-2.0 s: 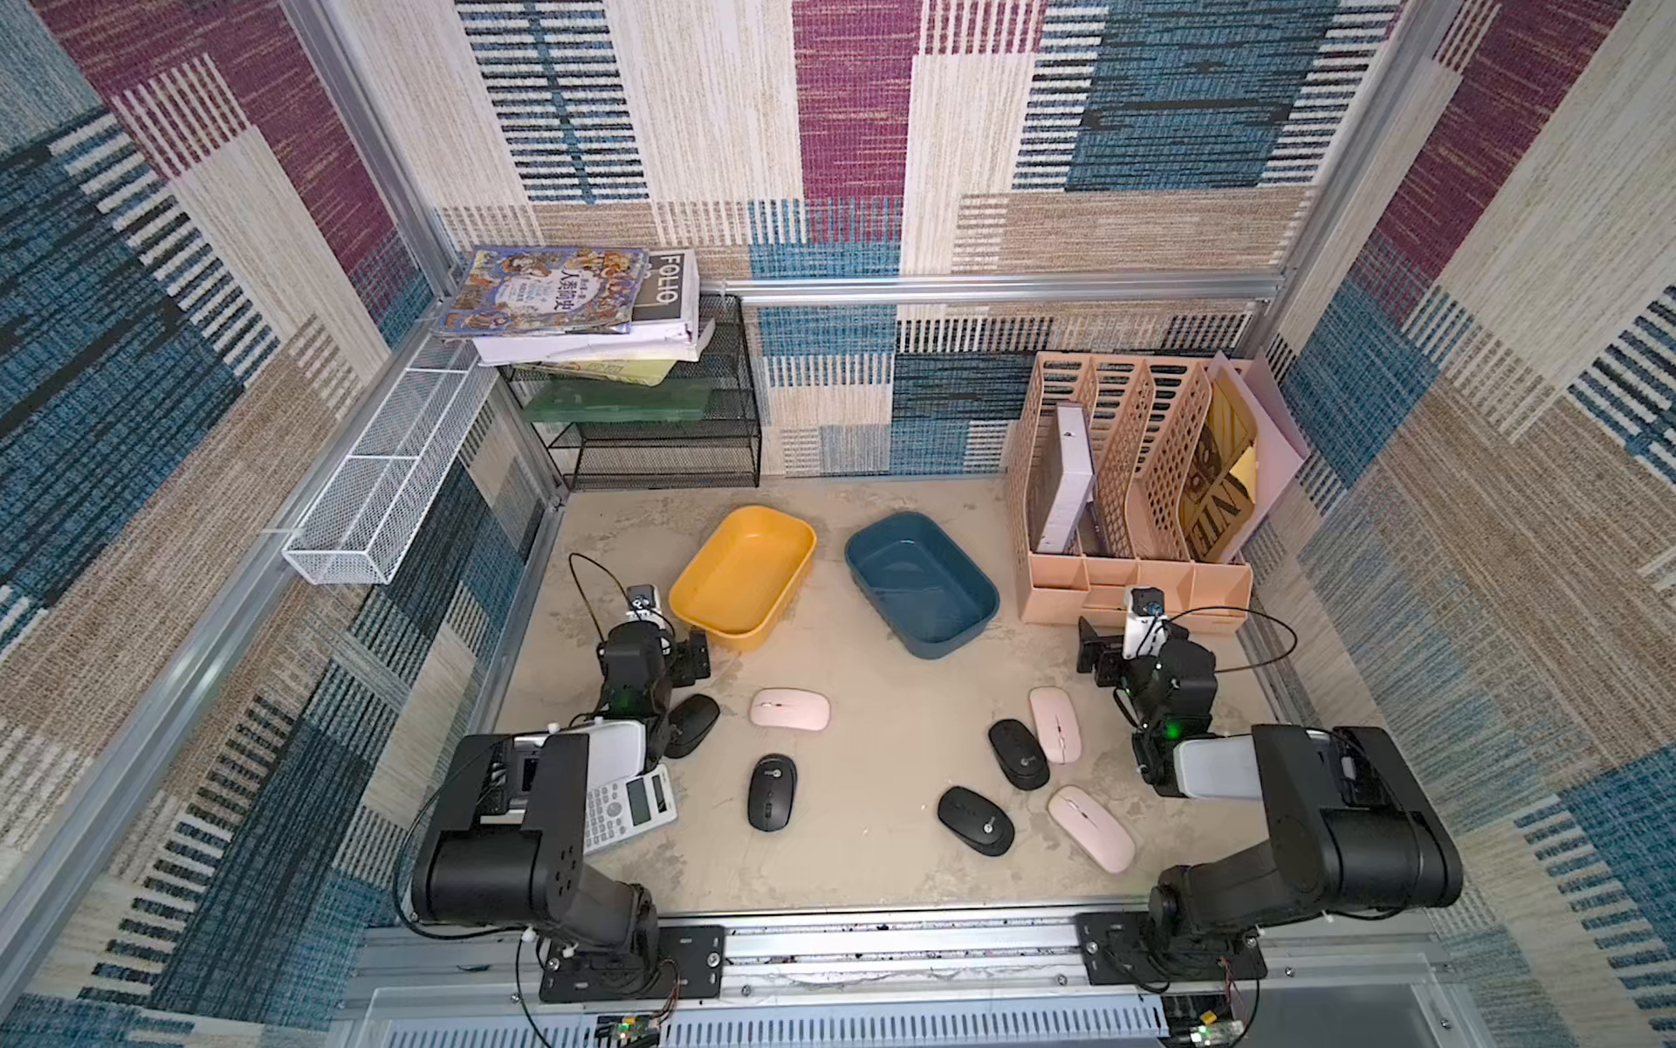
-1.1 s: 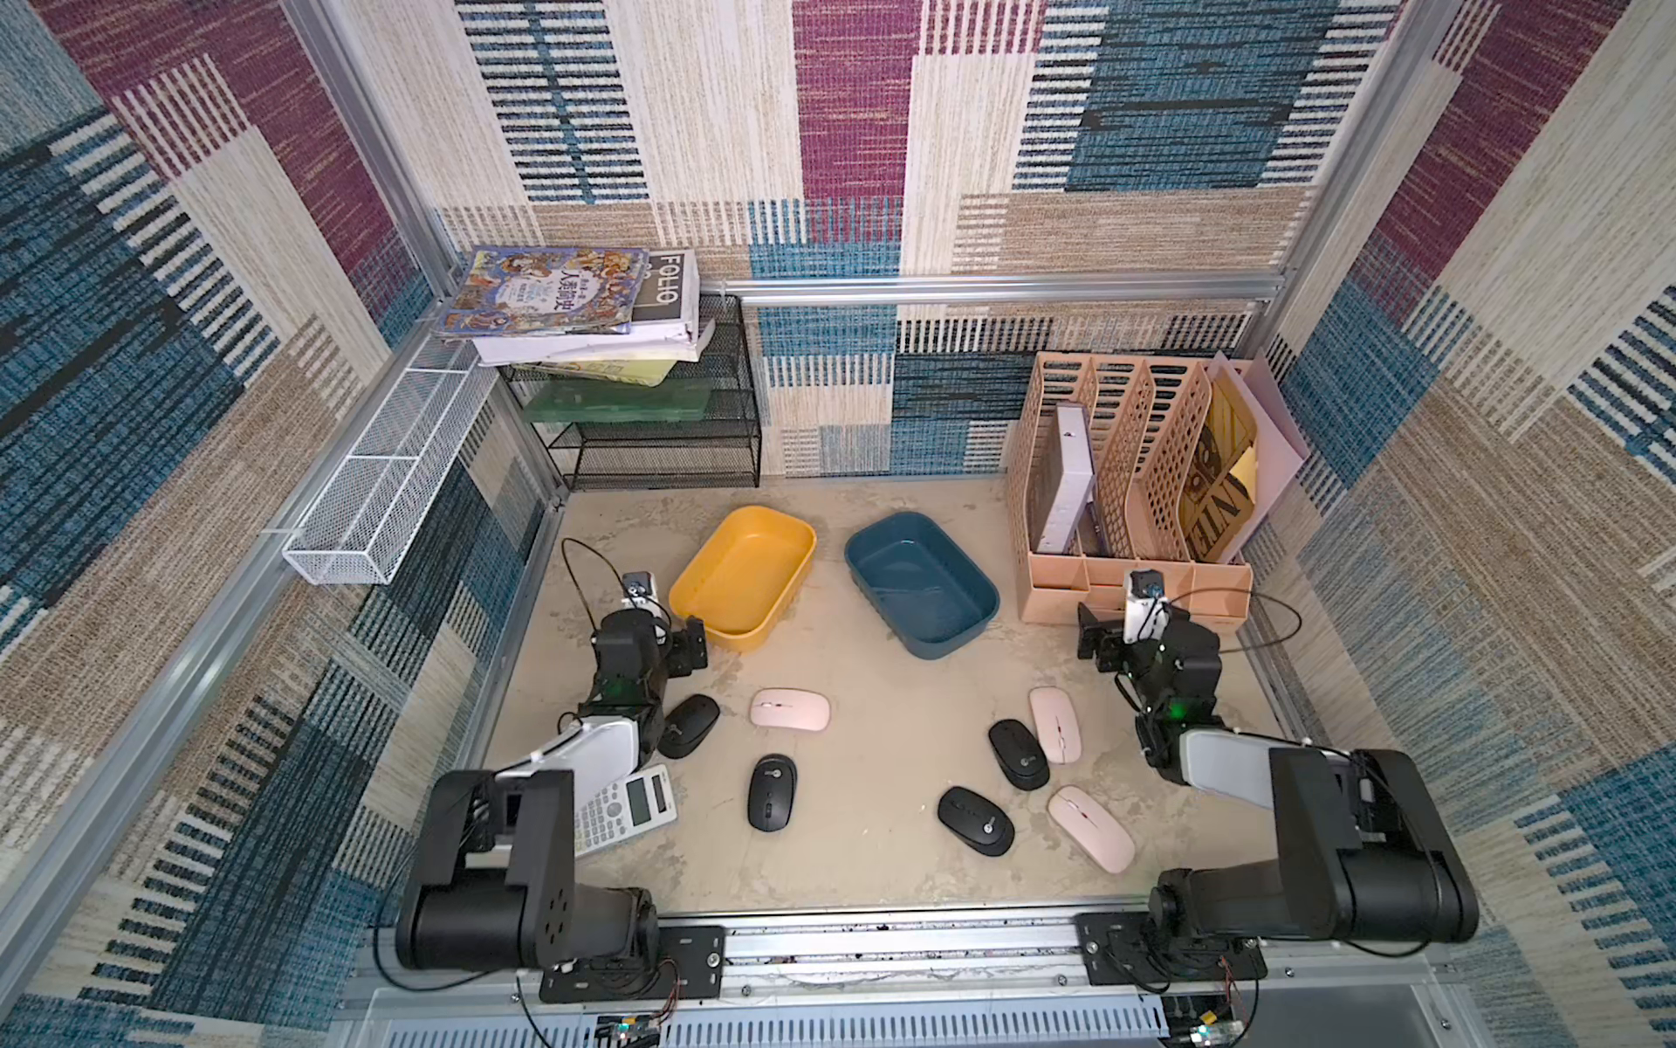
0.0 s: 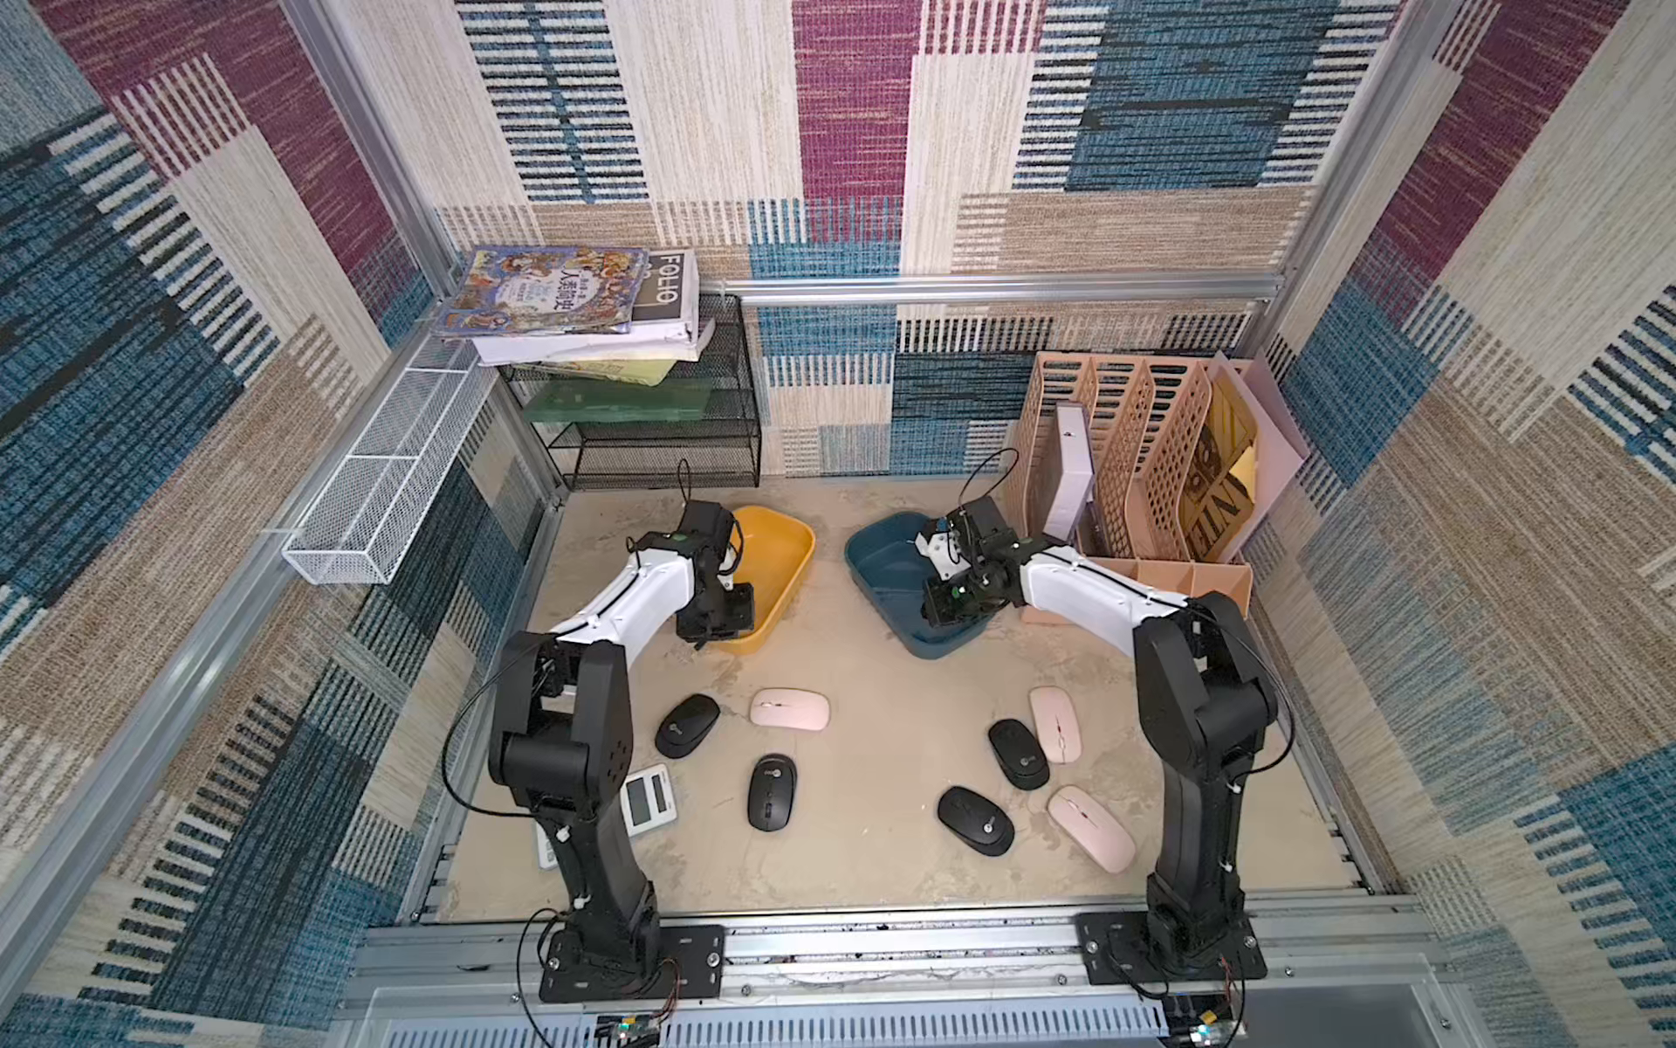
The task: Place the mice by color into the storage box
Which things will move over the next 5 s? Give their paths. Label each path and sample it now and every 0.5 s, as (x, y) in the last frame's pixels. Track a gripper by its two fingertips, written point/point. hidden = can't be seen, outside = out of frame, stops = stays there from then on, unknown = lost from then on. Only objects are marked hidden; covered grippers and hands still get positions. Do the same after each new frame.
yellow storage box: (746, 576) (746, 613) (763, 637) stops
teal storage box: (922, 582) (915, 609) stops
pink mouse: (1092, 828) (1092, 828) (1092, 828) (1092, 828) (1092, 828) (1092, 828) (1092, 828) (1092, 828) (1060, 819) (1042, 815) (1042, 815)
robot's left gripper: (734, 633)/(737, 633) (780, 668)/(782, 668) (818, 669)/(820, 669) (772, 644)/(818, 642) (796, 695)/(856, 696) (807, 717)/(864, 721) (819, 717)/(872, 722) stops
robot's right gripper: (923, 613)/(925, 612) (891, 666)/(893, 666) (863, 656)/(865, 655) (911, 620)/(956, 613) (1019, 701)/(1081, 708) (1040, 795)/(1112, 803) (1045, 825)/(1122, 827) (1052, 830)/(1126, 824) (1057, 833)/(1107, 825) (999, 794)/(1058, 788) (1023, 821)/(1087, 809)

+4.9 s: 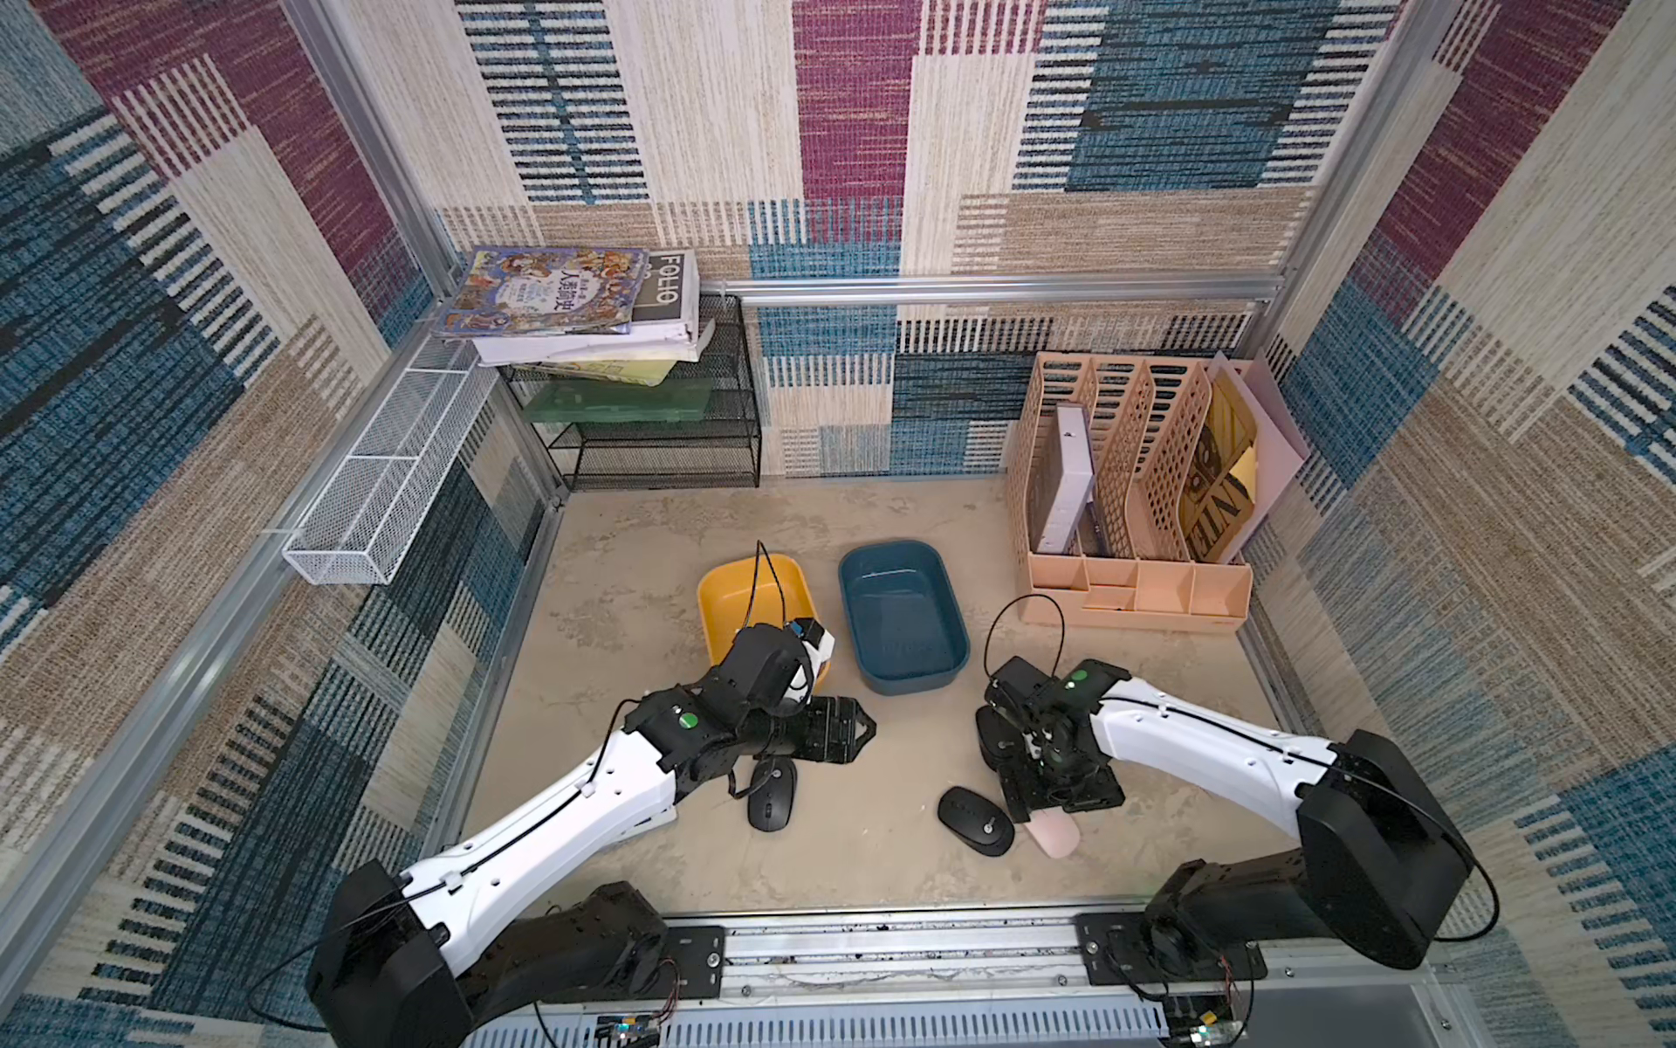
pink mouse: (1042, 815) (1042, 815) (1040, 797) (951, 640) (892, 629) (877, 642) stops
pink mouse: hidden hidden hidden (1055, 723) (1055, 723) (1055, 723) (1055, 723) (1055, 723) (1053, 721) (1027, 697) (959, 714)
robot's left gripper: (823, 725)/(874, 730) (822, 727)/(873, 732) (813, 724)/(866, 729) (751, 695)/(820, 700) (722, 715)/(793, 716) (724, 721)/(795, 721) (746, 727)/(813, 727) (769, 724)/(830, 725) (767, 729)/(827, 728) (757, 725)/(820, 727) (742, 719)/(807, 720)
robot's right gripper: (1022, 817)/(1086, 806) (1017, 825)/(1079, 810) (1019, 809)/(1060, 801) (943, 643)/(982, 642) (875, 628)/(909, 624) (859, 654)/(902, 651) (955, 629)/(1015, 631) (1037, 715)/(1095, 727) (1031, 729)/(1078, 727) (1020, 678)/(1059, 668) (943, 722)/(974, 696)

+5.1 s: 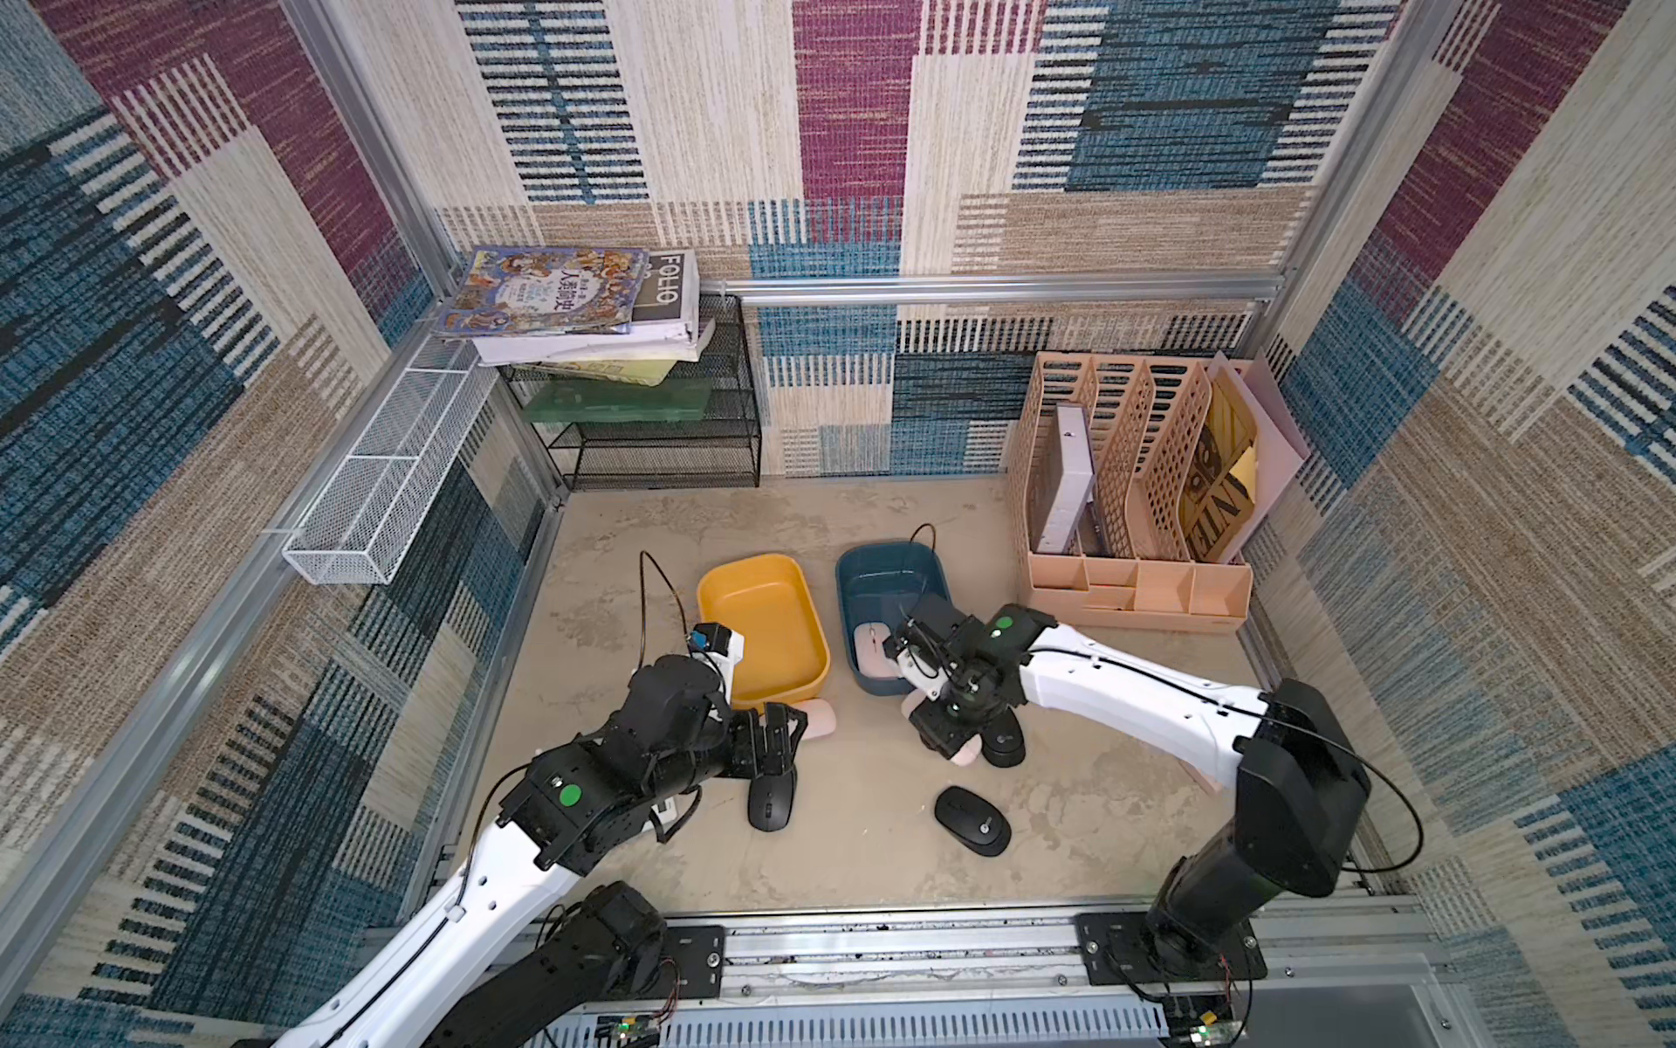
pink mouse: (943, 726) (896, 787) (888, 791) (888, 791) (888, 791) (888, 791) (888, 791) (894, 772) (905, 690) (915, 628) (922, 625)
robot's left gripper: (739, 718)/(805, 719) (703, 711)/(776, 713) (716, 702)/(789, 707) (839, 725)/(885, 789) (877, 750)/(886, 830) (890, 749)/(889, 825) (890, 761)/(887, 829) (886, 769)/(891, 817) (886, 693)/(917, 723) (905, 623)/(944, 619) (908, 624)/(945, 615)
robot's right gripper: (930, 741)/(958, 712) (882, 814)/(898, 776) (869, 800)/(896, 741) (984, 666)/(1034, 653) (1006, 667)/(1052, 666) (1006, 678)/(1051, 676) (1006, 686)/(1049, 684) (1006, 683)/(1050, 680) (1014, 664)/(1060, 663) (1019, 659)/(1066, 662) (1020, 674)/(1067, 676)

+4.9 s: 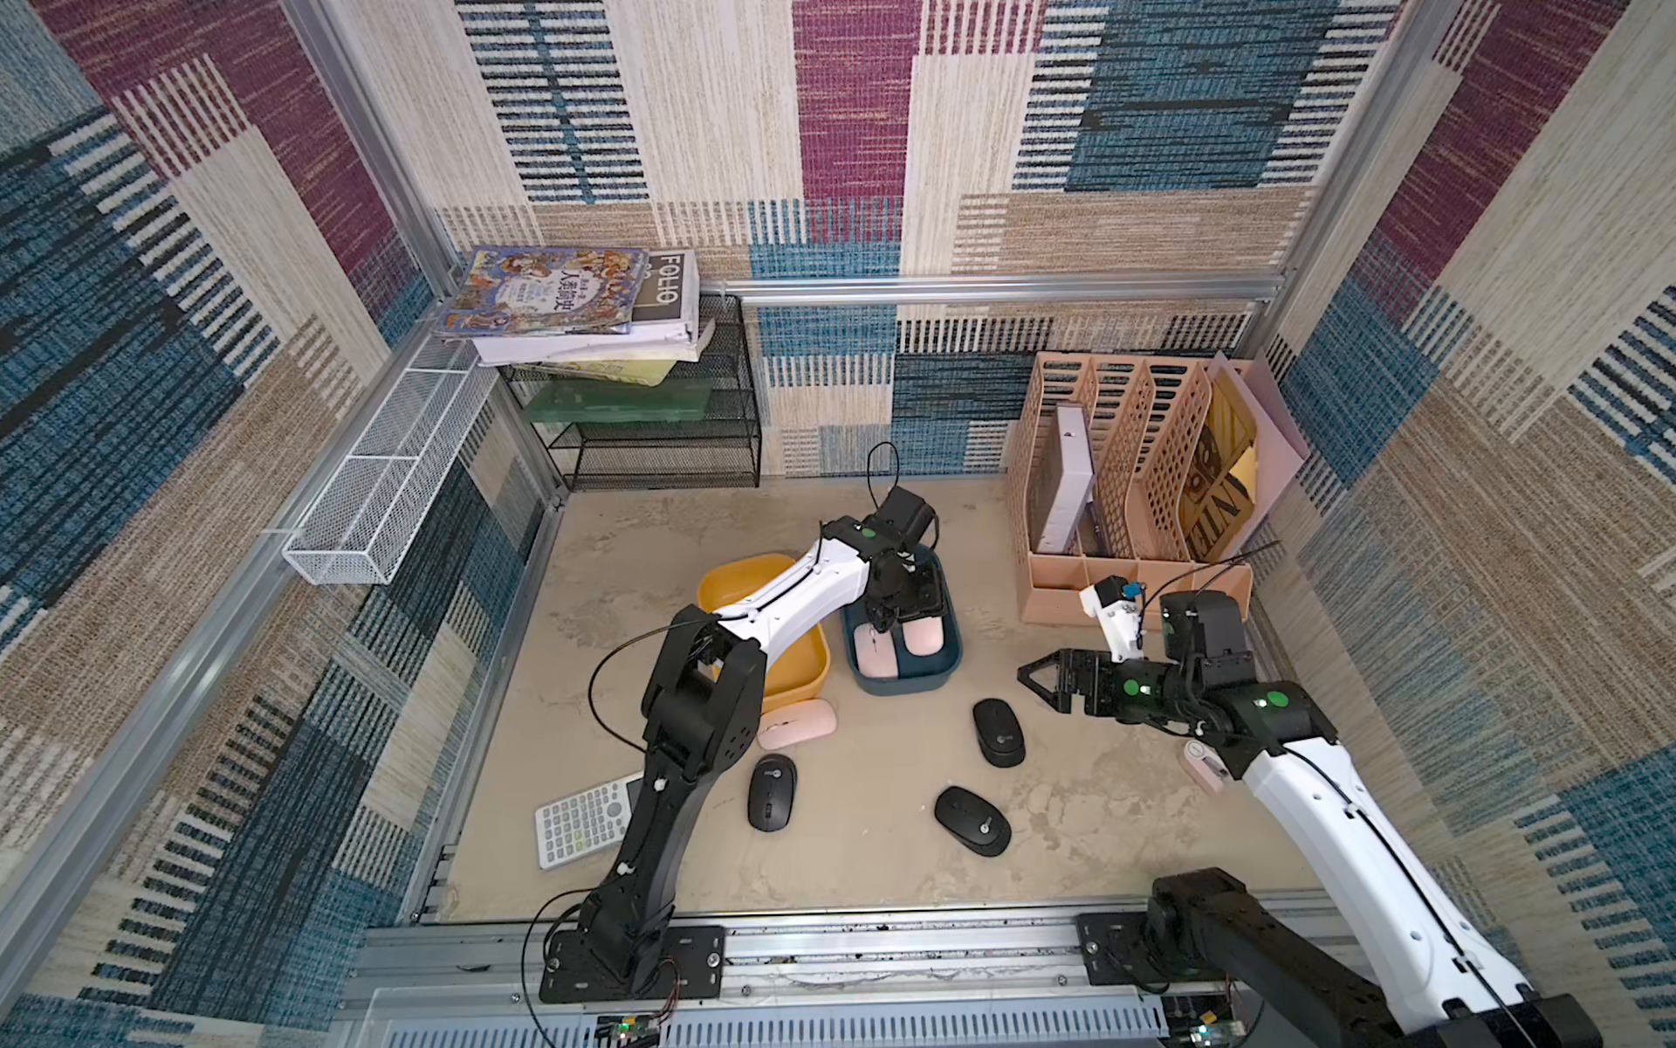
robot's left gripper: (909, 620)/(946, 611) (898, 641)/(943, 629) (908, 616)/(957, 603) (772, 623)/(840, 622) (665, 713)/(735, 699) stops
robot's right gripper: (1020, 673)/(1068, 675) (1019, 676)/(1065, 680) (1013, 673)/(1057, 674) (890, 735)/(928, 703) (793, 761)/(826, 711) (770, 720)/(802, 676) (791, 736)/(812, 683) (803, 740)/(810, 681) (800, 748)/(802, 690) (789, 754)/(792, 716) (807, 741)/(819, 705)

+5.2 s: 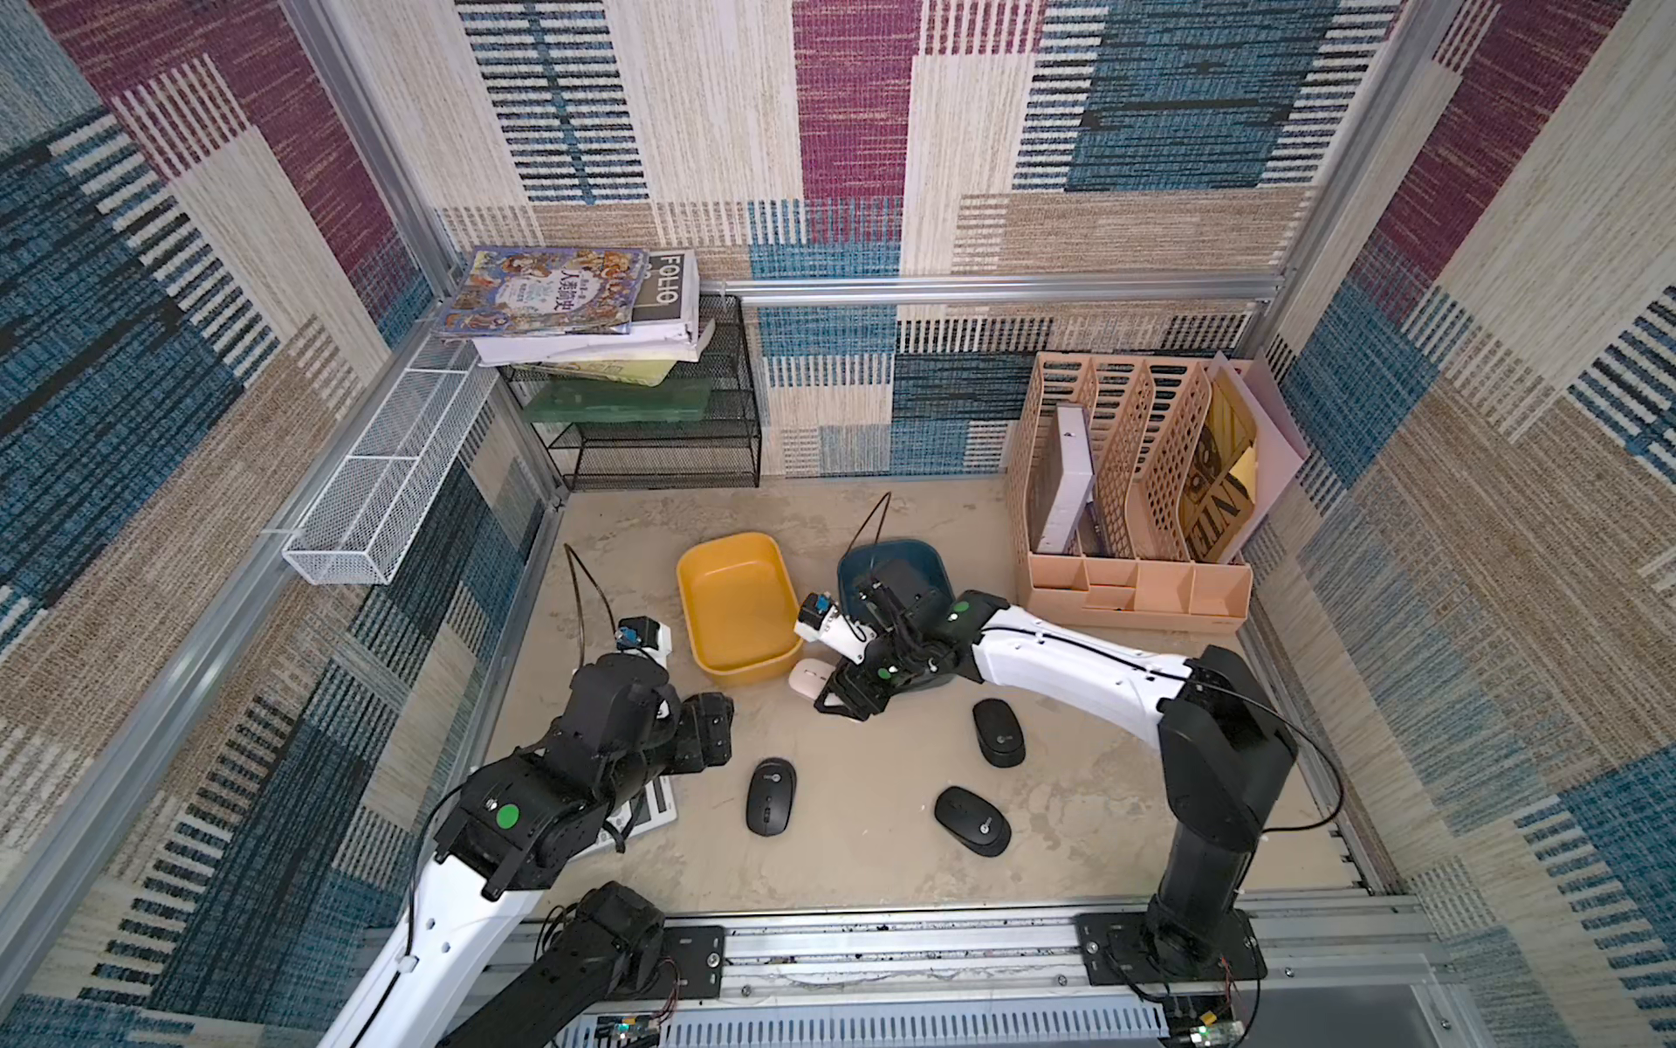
pink mouse: (828, 684) (887, 581) (884, 580) (879, 598) stops
robot's left gripper: (660, 711)/(732, 705) (670, 709)/(740, 702) (678, 711)/(747, 703) (681, 716)/(750, 707) (684, 719)/(751, 710) (685, 723)/(751, 713) (704, 747)/(763, 735) (735, 803)/(797, 799) (762, 784)/(823, 786) (750, 768)/(811, 770) (740, 761)/(802, 763)
robot's right gripper: (819, 704)/(837, 674) (877, 581)/(907, 575) (869, 578)/(899, 578) (859, 592)/(889, 593) (845, 585)/(892, 587) (861, 577)/(910, 578) (874, 620)/(921, 602) (900, 686)/(946, 657) (940, 798)/(990, 762) (952, 838)/(1002, 796) (950, 852)/(1000, 805)

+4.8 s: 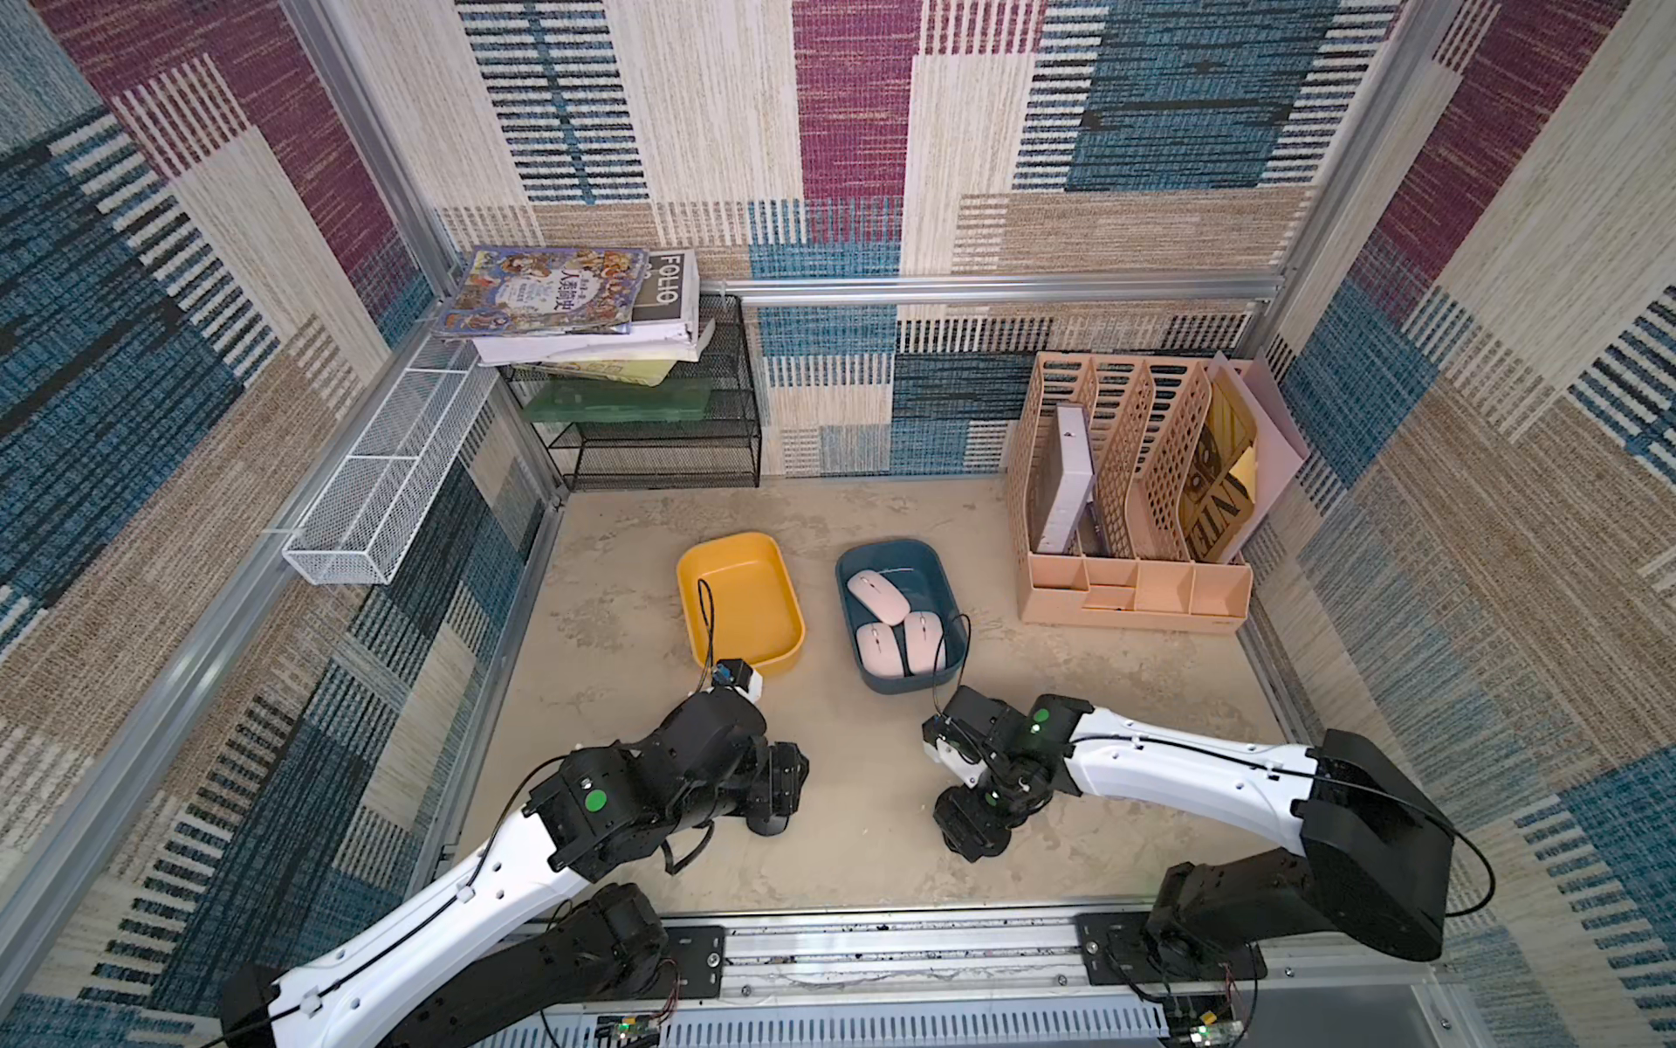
yellow storage box: (741, 605) (741, 605) (741, 605) (741, 605) (745, 605) (762, 621) (774, 631) stops
black mouse: (972, 820) (972, 820) (930, 768) (804, 635) (765, 614) (772, 645) (779, 668) (770, 676) stops
robot's left gripper: (745, 764)/(807, 767) (732, 755)/(795, 758) (711, 740)/(780, 744) (655, 714)/(729, 704) (647, 720)/(719, 706) (660, 720)/(729, 706) (667, 726)/(734, 713) (667, 733)/(735, 719) (668, 739)/(735, 724) (725, 759)/(786, 758) (744, 745)/(804, 745)
robot's right gripper: (950, 845)/(999, 801) (952, 841)/(992, 804) (924, 804)/(955, 779) (787, 628)/(818, 618) (729, 617)/(759, 613) (763, 652)/(798, 643) (776, 665)/(812, 655) (756, 686)/(797, 671) (728, 654)/(782, 635) (951, 678)/(1011, 673) (980, 732)/(1040, 724)

